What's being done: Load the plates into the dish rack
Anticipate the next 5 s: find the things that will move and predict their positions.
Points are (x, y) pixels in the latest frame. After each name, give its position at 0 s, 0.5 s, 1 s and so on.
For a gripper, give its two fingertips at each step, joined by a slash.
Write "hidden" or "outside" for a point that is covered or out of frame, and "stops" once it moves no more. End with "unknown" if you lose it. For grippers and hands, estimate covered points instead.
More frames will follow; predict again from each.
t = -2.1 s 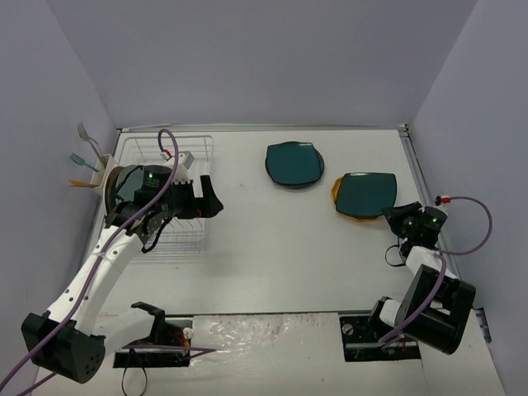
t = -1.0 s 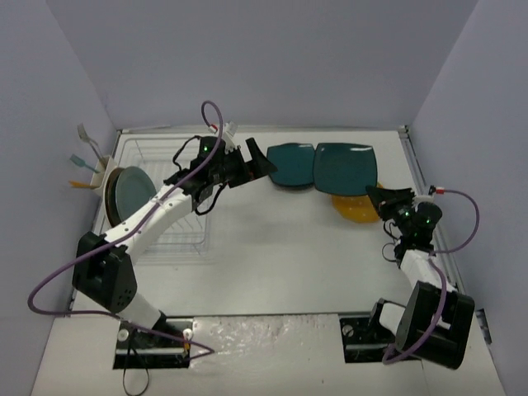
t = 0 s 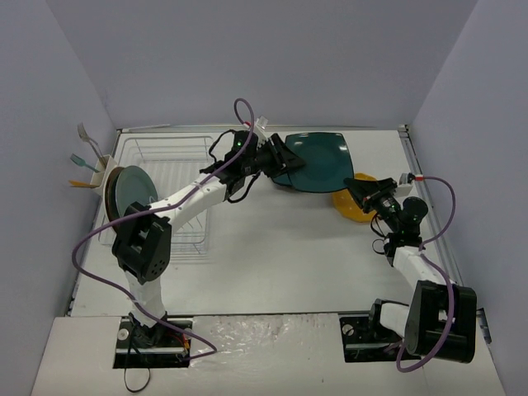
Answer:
square teal plate: (319, 163) (314, 168) (237, 172) (142, 176) (144, 186) (146, 189) (148, 194) (153, 205) stops
robot's left gripper: (296, 166)/(303, 162) (296, 164)/(299, 163) (231, 163)/(235, 163) (129, 172)/(134, 172) (138, 184)/(142, 185) (127, 174)/(131, 175) (137, 185)/(142, 185) (140, 188)/(152, 190) (127, 176)/(157, 179) (132, 181)/(167, 178) (144, 204)/(177, 199)
robot's right gripper: (346, 179)/(345, 181) (342, 180)/(342, 189) (340, 168)/(351, 180) (333, 178)/(347, 189) (328, 181)/(343, 192) (326, 182)/(341, 193) (327, 183)/(342, 193) (327, 184)/(342, 195) (321, 175)/(340, 186) (313, 171)/(330, 179) (313, 176)/(320, 179)

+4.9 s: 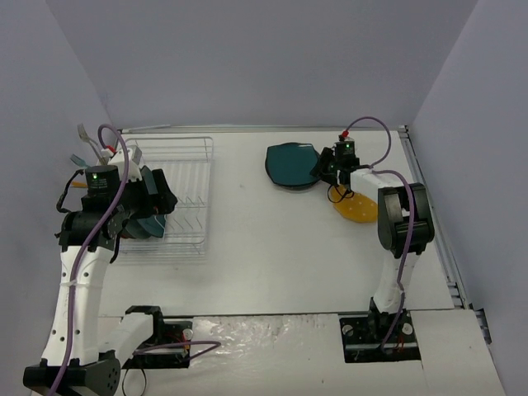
square teal plate: (293, 164) (292, 164) (305, 169) (310, 172) (309, 171) (305, 169) (301, 167) (297, 167) (297, 164) (294, 156) (289, 156)
robot's left gripper: (143, 202)/(175, 198) (147, 203)/(179, 199) (151, 201)/(181, 197) (155, 199)/(185, 194) (156, 199)/(186, 194) (157, 199)/(187, 195) (158, 199)/(187, 195) (197, 195)/(223, 190) (229, 188)/(252, 178) (249, 168)/(269, 154) (264, 160)/(276, 148)
robot's right gripper: (311, 173)/(323, 179) (317, 177)/(320, 178) (327, 178)/(330, 180) (337, 183)/(339, 185) (332, 182)/(336, 185) (327, 180)/(332, 183) (323, 173)/(325, 175) (320, 170)/(322, 171) (322, 170)/(323, 172) (321, 164)/(321, 166) (315, 164)/(315, 166)

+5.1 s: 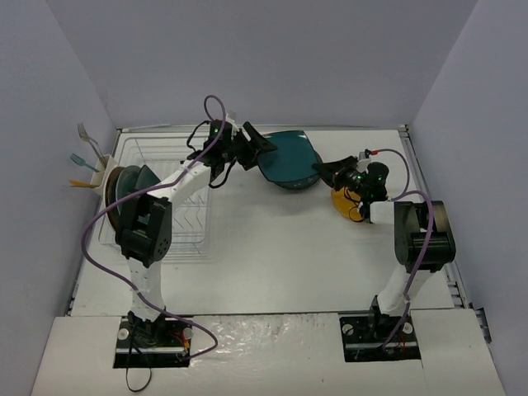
square teal plate: (288, 157) (287, 153) (275, 156) (188, 164) (153, 188) (158, 199) (161, 206) stops
robot's left gripper: (267, 159)/(276, 149) (272, 152)/(273, 150) (255, 151)/(258, 149) (174, 156)/(179, 155) (139, 172)/(144, 173) (149, 188)/(153, 188) (149, 190)/(159, 191) (138, 181)/(161, 184) (124, 169)/(161, 167) (138, 197)/(172, 194) (142, 201)/(175, 197)
robot's right gripper: (313, 165)/(313, 167) (313, 166)/(313, 168) (312, 158)/(321, 172) (320, 167)/(336, 178) (319, 175)/(336, 186) (319, 175)/(336, 186) (315, 178)/(332, 190) (307, 178)/(326, 191) (306, 177)/(323, 191) (302, 173)/(316, 188) (304, 176)/(305, 179)

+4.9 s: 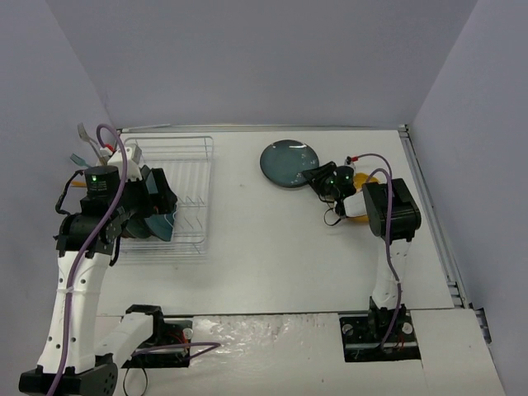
round blue-grey floral plate: (290, 163) (287, 165) (277, 164) (251, 173) (251, 173) (232, 183) (177, 180) (166, 187) (172, 202) stops
robot's left gripper: (142, 201)/(175, 197) (152, 197)/(183, 192) (189, 187)/(214, 179) (216, 176)/(239, 168) (227, 168)/(228, 167) (215, 178)/(218, 177) (156, 165)/(160, 165) (150, 170)/(153, 171) (161, 187)/(163, 188) (147, 180)/(168, 184) (140, 165)/(177, 168)
robot's right gripper: (303, 173)/(306, 179) (304, 179)/(305, 181) (297, 173)/(298, 175) (276, 180)/(276, 181) (276, 181)/(277, 182) (276, 181)/(286, 189) (307, 176)/(324, 185) (312, 181)/(330, 190) (316, 183)/(334, 193) (327, 189)/(347, 204) (361, 194)/(381, 216)

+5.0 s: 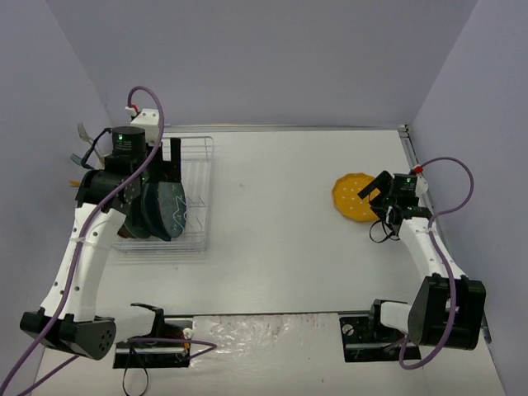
yellow polka-dot plate: (361, 197) (361, 197) (361, 197) (356, 194) (334, 203) (311, 205) (304, 195) (302, 190) (301, 185) (289, 193) (228, 170)
robot's left gripper: (140, 165)/(177, 168) (152, 181)/(187, 183) (157, 183)/(191, 185) (169, 192)/(200, 191) (201, 192)/(228, 187) (247, 204)/(273, 200) (260, 211)/(286, 204) (271, 201)/(292, 193) (282, 189)/(286, 187) (269, 193)/(274, 192) (214, 168)/(220, 168)
robot's right gripper: (361, 194)/(381, 216) (375, 205)/(388, 221) (375, 208)/(382, 216) (377, 209)/(378, 211) (357, 216)/(359, 218) (334, 216)/(335, 218) (326, 206)/(327, 208) (323, 203)/(323, 205) (321, 202)/(321, 204) (318, 187)/(325, 203) (328, 170)/(346, 182)

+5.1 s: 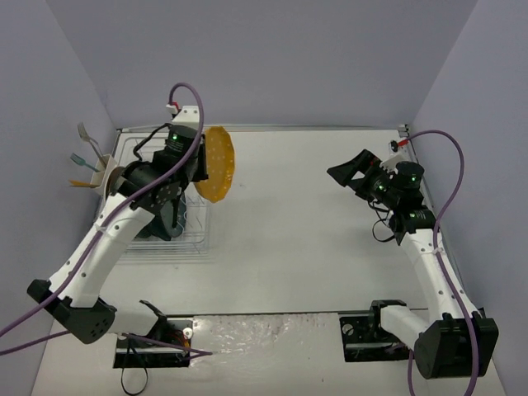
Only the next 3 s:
yellow polka-dot plate: (214, 163) (184, 183) (191, 202) stops
robot's left gripper: (194, 163)/(201, 164) (168, 176)/(175, 177) (179, 194)/(185, 195) (168, 190)/(192, 190) (145, 169)/(184, 168) (64, 221)/(110, 213) (58, 270)/(102, 259)
robot's right gripper: (329, 170)/(348, 182) (329, 177)/(349, 190) (334, 181)/(355, 194) (337, 182)/(359, 194) (351, 154)/(378, 160) (375, 151)/(415, 151) (380, 181)/(422, 180)

